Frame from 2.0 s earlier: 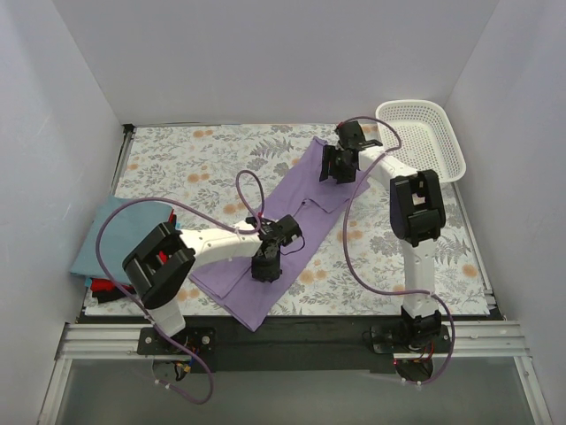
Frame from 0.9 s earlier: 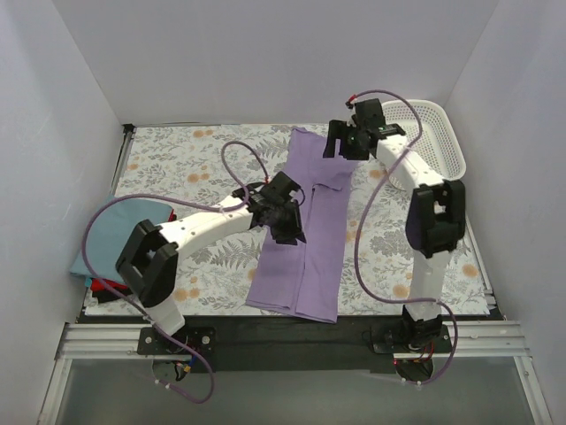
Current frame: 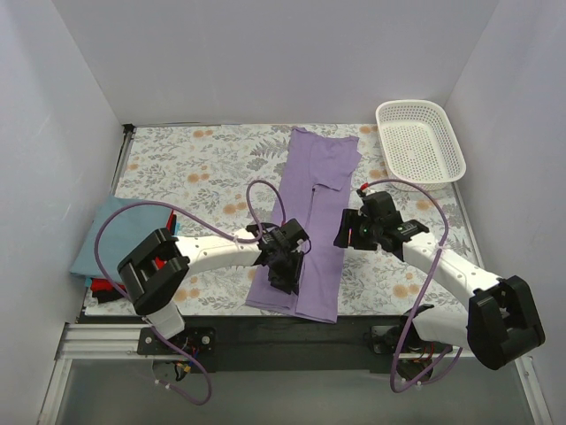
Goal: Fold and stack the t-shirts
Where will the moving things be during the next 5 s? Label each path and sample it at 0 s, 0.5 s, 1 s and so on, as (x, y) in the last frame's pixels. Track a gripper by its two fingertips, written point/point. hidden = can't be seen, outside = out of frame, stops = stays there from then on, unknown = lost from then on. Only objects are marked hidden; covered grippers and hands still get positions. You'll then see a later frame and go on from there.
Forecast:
purple t-shirt: (307, 227) (307, 227) (307, 227) (307, 227) (305, 228) (305, 228) (306, 227) (312, 216) stops
robot's left gripper: (291, 292)/(298, 293) (294, 301)/(301, 302) (298, 305)/(301, 305) (296, 306)/(298, 306) (287, 306)/(294, 306) (244, 267)/(253, 265) (241, 282)/(249, 280) (256, 288)/(263, 286) (253, 277)/(264, 274) (252, 286)/(262, 283) (254, 287)/(263, 284)
robot's right gripper: (335, 242)/(351, 243) (334, 244)/(350, 246) (334, 246)/(350, 247) (335, 249)/(350, 250) (333, 250)/(349, 252) (326, 207)/(344, 209) (325, 178)/(341, 180) (323, 160)/(339, 161) (330, 162)/(348, 165) (335, 267)/(350, 269) (344, 289)/(354, 292)

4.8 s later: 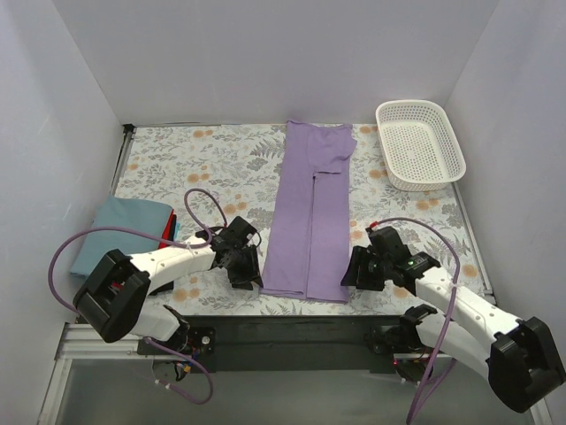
purple t-shirt: (312, 215) (312, 215) (312, 215) (313, 220) (313, 218) (314, 202) (314, 193) (314, 189) stops
robot's left gripper: (253, 288)/(262, 285) (257, 288)/(265, 285) (263, 290)/(269, 288) (269, 299)/(271, 299) (273, 285)/(275, 285) (285, 237)/(287, 236) (287, 206)/(288, 205) (287, 192)/(289, 191) (286, 188)/(287, 187) (282, 189)/(289, 184) (276, 183)/(279, 181)
robot's right gripper: (342, 283)/(355, 286) (343, 291)/(352, 294) (341, 296)/(347, 299) (346, 306)/(346, 306) (344, 288)/(344, 288) (338, 239)/(338, 239) (344, 204)/(344, 204) (348, 192)/(348, 192) (345, 188)/(345, 188) (342, 186)/(353, 190) (337, 190)/(346, 192)

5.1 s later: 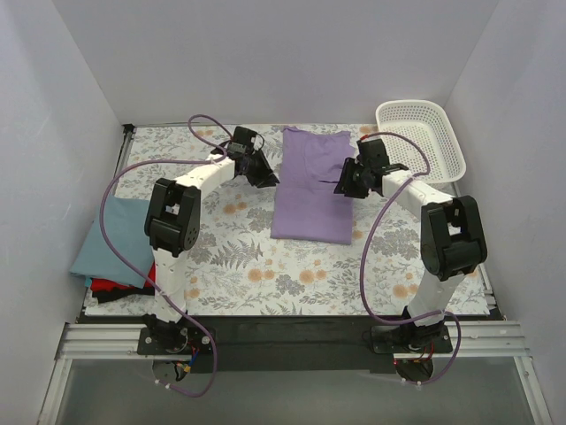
purple t-shirt: (314, 187) (314, 187) (314, 187) (314, 187) (314, 187) (314, 187) (314, 187) (314, 187) (312, 197) (304, 235) (302, 243)
robot's left gripper: (276, 185)/(280, 182) (286, 202)/(288, 200) (281, 203)/(284, 201) (274, 197)/(280, 194) (259, 226)/(268, 221) (267, 232)/(276, 228) (270, 236)/(278, 233) (272, 235)/(275, 234) (270, 248)/(272, 248) (259, 295)/(261, 295) (260, 250)/(273, 246)
robot's right gripper: (336, 191)/(345, 194) (337, 202)/(344, 204) (343, 203)/(349, 205) (347, 202)/(354, 203) (349, 225)/(359, 227) (346, 234)/(355, 236) (344, 238)/(354, 240) (343, 237)/(347, 238) (343, 251)/(343, 251) (343, 294)/(343, 294) (334, 253)/(352, 254)

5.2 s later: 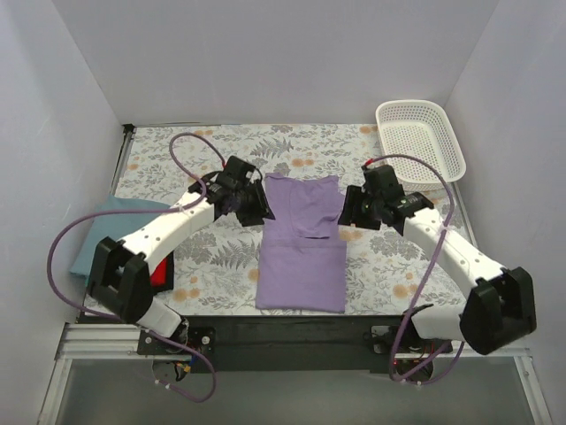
robot's left gripper: (264, 223)/(274, 219) (266, 184)/(271, 181) (266, 177)/(270, 175) (264, 166)/(267, 164) (264, 154)/(271, 150) (299, 177)/(303, 175) (314, 206)/(318, 204) (315, 221)/(318, 220) (312, 221)/(315, 220) (289, 202)/(292, 200) (276, 204)/(279, 202)
robot's right gripper: (339, 222)/(355, 224) (318, 190)/(328, 191) (278, 223)/(287, 222) (275, 236)/(282, 235) (292, 199)/(303, 200) (339, 192)/(348, 196) (339, 196)/(346, 199) (342, 196)/(342, 196) (341, 185)/(341, 185) (317, 183)/(317, 183) (291, 187)/(291, 187)

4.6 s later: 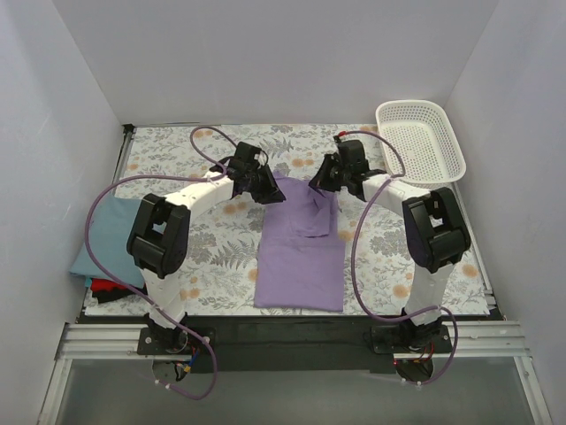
robot's left gripper: (283, 200)/(286, 199) (275, 204)/(278, 202) (274, 199)/(279, 196) (280, 194)/(289, 189) (285, 187)/(293, 182) (287, 193)/(295, 188) (291, 189)/(295, 186) (294, 185)/(295, 185) (294, 184)/(295, 183) (293, 178)/(294, 177) (288, 175)/(289, 174)
robot's right gripper: (310, 183)/(310, 183) (289, 189)/(289, 189) (283, 181)/(295, 185) (318, 196)/(330, 198) (319, 211)/(330, 211) (319, 220)/(328, 220) (317, 222)/(323, 223) (320, 219)/(320, 219) (308, 215)/(308, 215) (293, 213)/(293, 213) (284, 214)/(284, 214)

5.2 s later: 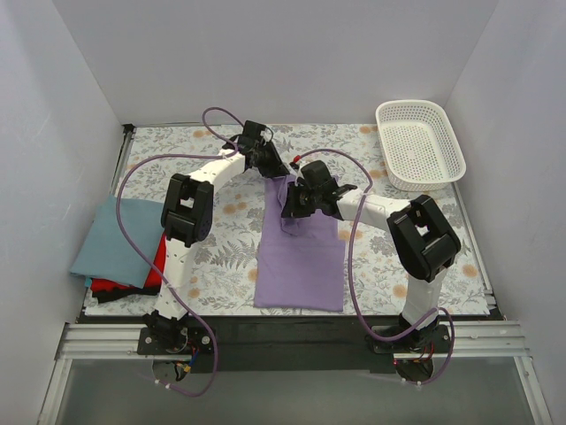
robot's left gripper: (287, 174)/(289, 173) (273, 173)/(278, 169) (283, 194)/(284, 193) (298, 221)/(300, 220) (298, 218)/(300, 217) (273, 197)/(278, 195) (244, 267)/(254, 263) (244, 295)/(255, 290) (249, 304)/(259, 299) (252, 303)/(261, 299) (257, 301)/(259, 301)
robot's right gripper: (282, 214)/(283, 214) (285, 203)/(293, 202) (296, 191)/(299, 192) (304, 194)/(306, 195) (307, 186)/(309, 187) (322, 180)/(327, 183) (343, 267)/(351, 269) (345, 302)/(354, 304) (339, 307)/(346, 309) (335, 307)/(341, 309) (339, 307)/(339, 307)

